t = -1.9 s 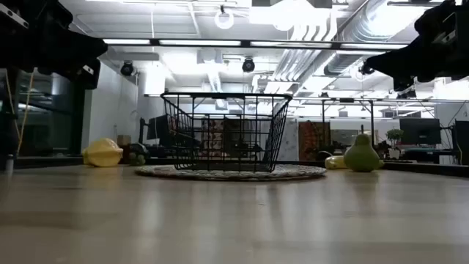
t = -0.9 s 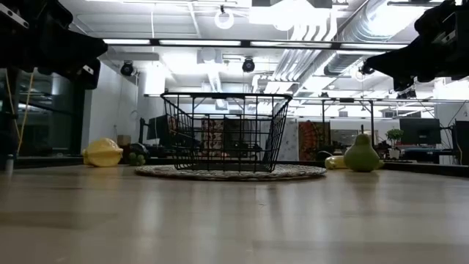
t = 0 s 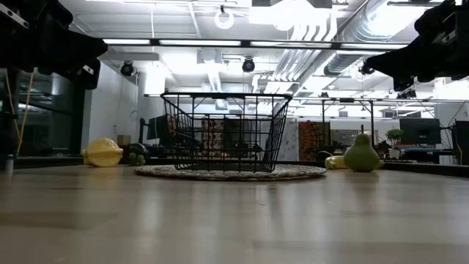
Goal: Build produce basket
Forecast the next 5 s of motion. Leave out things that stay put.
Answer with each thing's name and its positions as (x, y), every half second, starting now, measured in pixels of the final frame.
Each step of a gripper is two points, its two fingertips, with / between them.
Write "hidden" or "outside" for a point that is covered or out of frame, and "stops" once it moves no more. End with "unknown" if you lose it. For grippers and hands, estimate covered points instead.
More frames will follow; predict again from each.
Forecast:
robot's left gripper: (106, 47)/(104, 46) (106, 47)/(104, 46) (106, 12)/(104, 10) outside (130, 0)/outside (118, 56)/(133, 49) (96, 90)/(116, 90) (88, 118)/(110, 119) (87, 132)/(110, 134) (88, 146)/(109, 148) (96, 146)/(104, 147)

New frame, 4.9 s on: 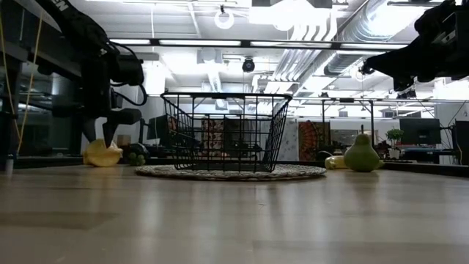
yellow star fruit: (103, 153) (105, 144) (138, 78) (168, 19) (188, 15) (202, 21) (205, 21) (206, 15) (206, 10) (210, 21) (224, 87)
robot's left gripper: (94, 146)/(105, 147) (102, 139)/(104, 139) (129, 75)/(130, 74) (161, 4)/(161, 3) (181, 9)/(181, 8) (196, 17)/(196, 17) (197, 15)/(197, 14) (197, 5)/(197, 4) (198, 0)/outside (202, 16)/(202, 15) (220, 86)/(220, 85)

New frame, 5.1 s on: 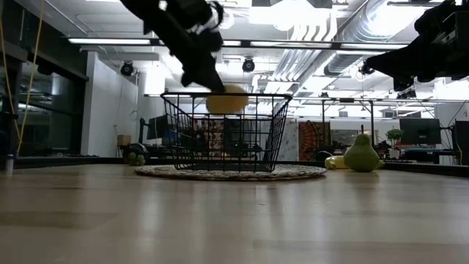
yellow star fruit: (227, 100) (224, 142) (221, 150) stops
robot's left gripper: (223, 95)/(223, 95) (221, 134)/(221, 134) (218, 140)/(219, 141) (218, 131)/(221, 134) (237, 60)/(245, 51) outside outside outside stops
robot's right gripper: (366, 64)/(366, 64) (366, 64)/(366, 64) (366, 64)/(366, 64) (366, 64)/(366, 64) (366, 64)/(366, 64) (366, 64)/(366, 64) (375, 10)/(375, 10) outside (360, 31)/(363, 35) (362, 90)/(384, 92) (352, 127)/(373, 126)

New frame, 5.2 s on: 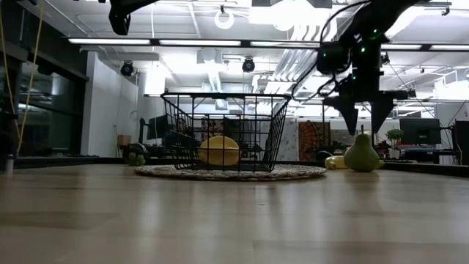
green pear: (361, 154) (362, 154) (363, 145) (350, 105) (325, 47) (296, 12) (258, 70) (251, 133) (252, 140) (253, 147) (253, 149)
robot's right gripper: (354, 136)/(375, 133) (354, 143)/(372, 140) (361, 142)/(369, 140) (343, 67)/(350, 71) outside/(333, 5) outside (266, 64)/(269, 68) (257, 122)/(260, 121) (256, 132)/(259, 130) (259, 102)/(264, 100) (288, 29)/(294, 44)

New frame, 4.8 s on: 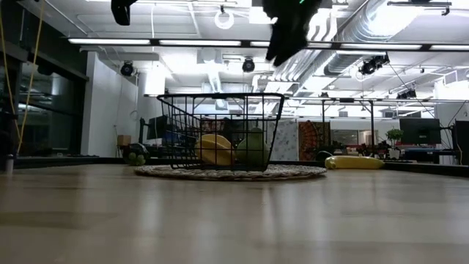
dark purple grape bunch: hidden hidden hidden hidden hidden hidden hidden hidden (435, 134) (306, 59) (272, 8)
robot's right gripper: (270, 58)/(277, 63) outside/(309, 10) outside/(311, 3) (355, 17)/(365, 48) outside outside outside outside (409, 102)/(408, 102) outside outside

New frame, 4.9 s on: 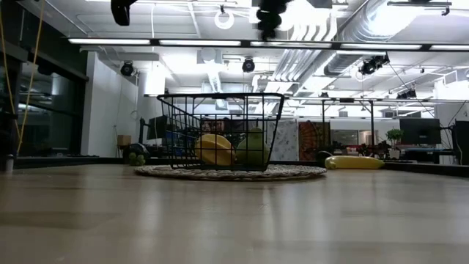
dark purple grape bunch: (271, 7) (274, 10) (276, 12) (245, 79) (248, 122) (248, 133) (245, 137) (233, 146) (229, 148) stops
robot's right gripper: outside outside outside (234, 54)/(234, 54) (239, 88)/(239, 88) (246, 94)/(246, 94) (246, 95)/(247, 95) (248, 84)/(256, 89) (298, 24)/(303, 33) outside/(314, 14) outside/(315, 8)

